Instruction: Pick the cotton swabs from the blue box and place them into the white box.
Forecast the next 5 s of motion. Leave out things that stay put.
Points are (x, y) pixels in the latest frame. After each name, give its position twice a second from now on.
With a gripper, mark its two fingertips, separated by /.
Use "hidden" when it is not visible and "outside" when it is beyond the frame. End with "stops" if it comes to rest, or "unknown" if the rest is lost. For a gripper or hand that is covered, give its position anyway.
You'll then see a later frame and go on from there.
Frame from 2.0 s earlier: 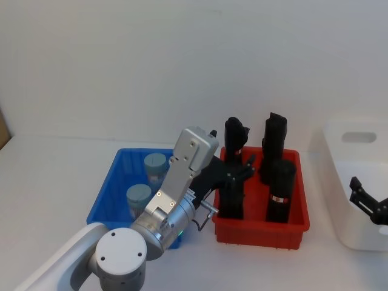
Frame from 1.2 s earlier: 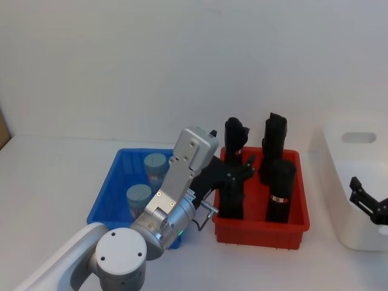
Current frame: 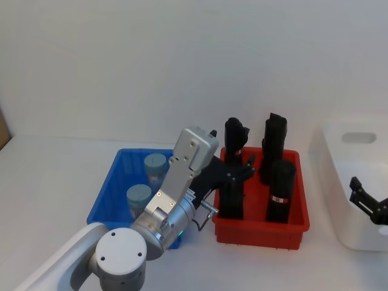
robot's right gripper: (354, 181)/outside (354, 181)/outside (354, 181)/outside (354, 181)/outside (354, 181)/outside (354, 181)/outside (354, 181)/outside (354, 181)/outside (354, 181)/outside (348, 181)/outside (324, 183)/(365, 161)

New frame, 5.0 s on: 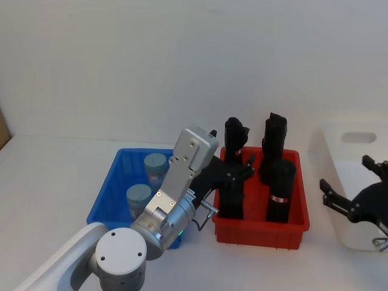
robot's left gripper: (214, 136)/(250, 159) (214, 136)/(250, 159) (214, 136)/(250, 159) (214, 136)/(250, 159) (214, 136)/(250, 159) (205, 139)/(241, 162) (170, 141)/(207, 163) (148, 153)/(185, 173) (130, 186)/(165, 202) (124, 189)/(158, 203) (132, 184)/(166, 199)
robot's right gripper: (324, 183)/(365, 161) (303, 194)/(338, 169) (283, 196)/(316, 176) (265, 191)/(297, 175) (259, 189)/(292, 173) (257, 188)/(290, 172) (262, 185)/(284, 174) (266, 183)/(280, 176) stops

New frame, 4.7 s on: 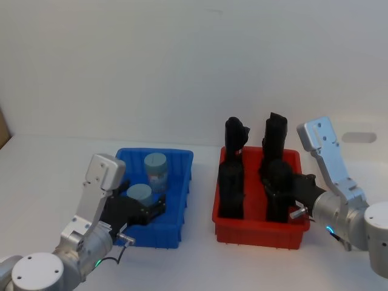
cotton swab jar with blue lid: (140, 202) (140, 202) (140, 202) (140, 202) (140, 202) (140, 202) (140, 202) (141, 202) (141, 202) (150, 187) (162, 168)
black roll with red label: (279, 192) (279, 192) (279, 192) (279, 192) (279, 192) (279, 192) (279, 192) (279, 192) (285, 175) (315, 162) (351, 151)
robot's left gripper: (127, 185)/(161, 200) (133, 184)/(166, 199) (127, 182)/(161, 196) (123, 186)/(157, 196) (122, 188)/(155, 198) (126, 191)/(158, 202) (126, 192)/(158, 203) (131, 193)/(153, 200) (131, 193)/(153, 200) (131, 193)/(153, 200) (133, 174)/(155, 183)
robot's right gripper: (267, 183)/(279, 177) (267, 183)/(279, 177) (267, 183)/(279, 177) (267, 183)/(279, 177) (267, 183)/(279, 177) (267, 183)/(279, 177) (267, 183)/(279, 177) (267, 183)/(279, 177) (272, 164)/(284, 158) (295, 123)/(309, 117) (346, 100)/(362, 93)

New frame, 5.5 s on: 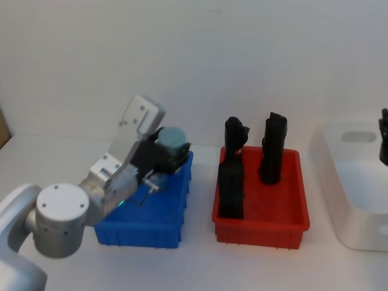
cotton swab jar with blue lid: (173, 149) (203, 127) (218, 118) (238, 102) (259, 84) (272, 79) (274, 81) (273, 86) (270, 89) (272, 96) (270, 99)
black roll with red label: (387, 141) (386, 153) (383, 192) (380, 205) (376, 210) stops
robot's left gripper: (161, 136)/(183, 150) (194, 110)/(215, 128) (210, 101)/(229, 121) (224, 89)/(244, 108) (252, 67)/(272, 87) (266, 59)/(287, 79) (268, 63)/(288, 81) (265, 68)/(285, 86) (263, 71)/(284, 89) (265, 78)/(285, 95) (264, 82)/(284, 99)
robot's right gripper: (386, 112)/outside (386, 127)/outside (374, 129)/outside (363, 132)/outside (335, 133)/(376, 118) (300, 139)/(336, 119) (270, 139)/(303, 113) (262, 134)/(294, 106) (259, 131)/(291, 103) (255, 127)/(288, 99) (256, 122)/(285, 98)

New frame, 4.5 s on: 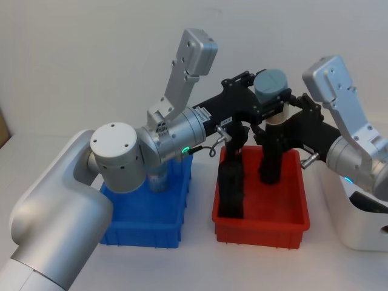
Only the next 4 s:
cotton swab jar with blue lid: (272, 96) (270, 99) (274, 101) (282, 101) (304, 102) (348, 111) (387, 136) (387, 158) (386, 198)
robot's left gripper: (265, 78)/(285, 95) (264, 82)/(284, 99) (263, 83)/(283, 100) (257, 80)/(288, 105) stops
robot's right gripper: (255, 127)/(288, 99) (256, 122)/(285, 98) (259, 118)/(281, 100) (261, 117)/(282, 99) (286, 115)/(310, 100) (333, 121)/(360, 110) (375, 145)/outside (383, 160)/outside (378, 164)/outside

